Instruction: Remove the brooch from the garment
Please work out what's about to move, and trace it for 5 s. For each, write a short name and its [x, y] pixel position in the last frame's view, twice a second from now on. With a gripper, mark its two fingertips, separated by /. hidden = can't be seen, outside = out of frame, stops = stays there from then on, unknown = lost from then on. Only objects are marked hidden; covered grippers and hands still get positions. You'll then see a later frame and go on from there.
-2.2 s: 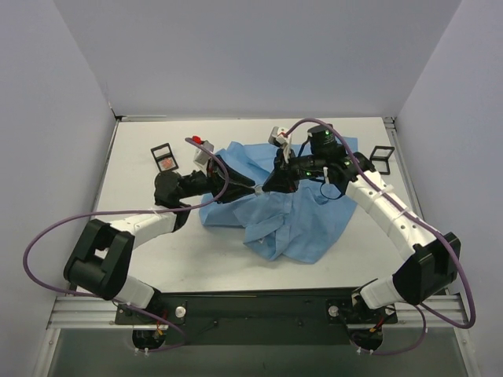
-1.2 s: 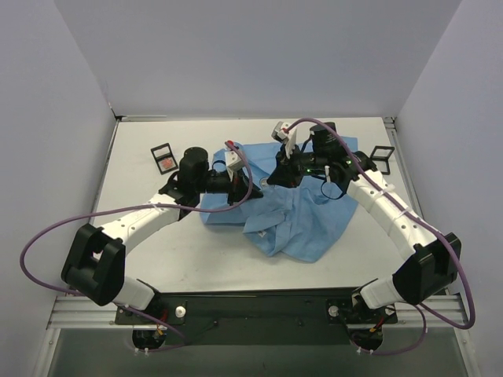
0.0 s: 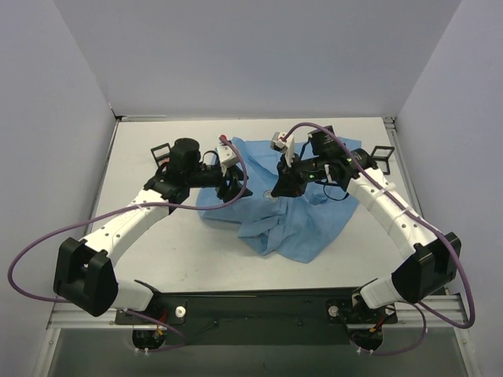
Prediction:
robot's left gripper: [248, 178]/[253, 192] [258, 179]/[262, 197] [267, 179]/[269, 198] [273, 191]/[273, 208] [273, 193]/[273, 205] [273, 194]/[274, 204] [273, 194]/[274, 205] [273, 194]/[274, 204] [274, 197]/[274, 204] [274, 199]/[274, 204] [274, 202]/[274, 204]

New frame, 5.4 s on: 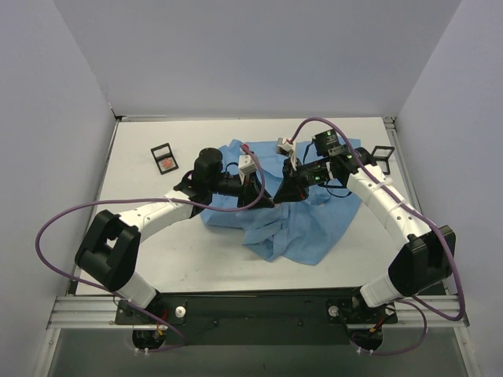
robot's left gripper: [274, 201]/[274, 203] [274, 201]/[275, 203] [274, 201]/[275, 203] [274, 200]/[275, 202] [274, 199]/[274, 200] [272, 197]/[272, 199] [268, 190]/[269, 198] [263, 176]/[266, 190] [254, 176]/[256, 198] [258, 197]/[258, 219] [263, 213]/[263, 213]

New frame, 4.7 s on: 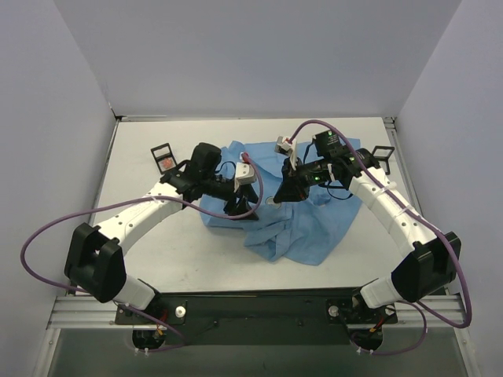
small round brooch: [273, 202] [274, 201] [273, 200] [273, 196] [274, 189] [275, 183] [278, 186] [280, 192] [277, 199] [275, 204] [274, 206]
robot's left gripper: [260, 202]/[259, 218] [264, 213]/[264, 213] [264, 213]/[264, 213] [264, 214]/[264, 214] [264, 214]/[264, 214] [265, 215]/[265, 215] [243, 158]/[250, 184] [252, 169]/[254, 191] [266, 189]/[263, 207] [273, 199]/[269, 214] [274, 203]/[272, 212]
robot's right gripper: [274, 200]/[274, 198] [274, 198]/[274, 196] [272, 197]/[272, 195] [267, 197]/[268, 195] [266, 193]/[268, 191] [270, 185]/[271, 183] [285, 175]/[287, 173] [283, 190]/[283, 188] [277, 198]/[278, 197] [276, 200]/[276, 198] [275, 202]/[275, 200]

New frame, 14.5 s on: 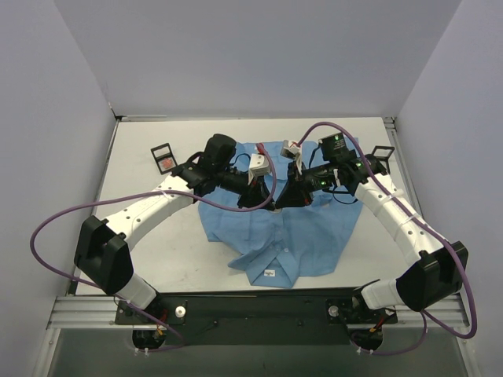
small round brooch: [277, 209] [278, 209] [280, 210] [282, 209] [284, 209] [287, 210] [288, 206] [289, 201] [287, 197] [285, 194] [284, 193]
robot's left gripper: [276, 206]/[275, 208] [276, 207]/[276, 208] [280, 209]/[279, 210] [282, 210]/[281, 211] [284, 209]/[284, 210] [285, 215]/[285, 216] [283, 217]/[282, 222] [275, 219]/[274, 225] [274, 202]/[274, 208] [277, 196]/[277, 202] [277, 194]/[278, 199]
robot's right gripper: [276, 205]/[276, 203] [276, 205]/[276, 203] [279, 207]/[279, 205] [280, 207]/[281, 205] [283, 205]/[284, 203] [285, 210]/[286, 208] [284, 208]/[284, 207] [282, 192]/[282, 190] [280, 188]/[281, 186] [278, 185]/[278, 183] [277, 184]/[278, 182]

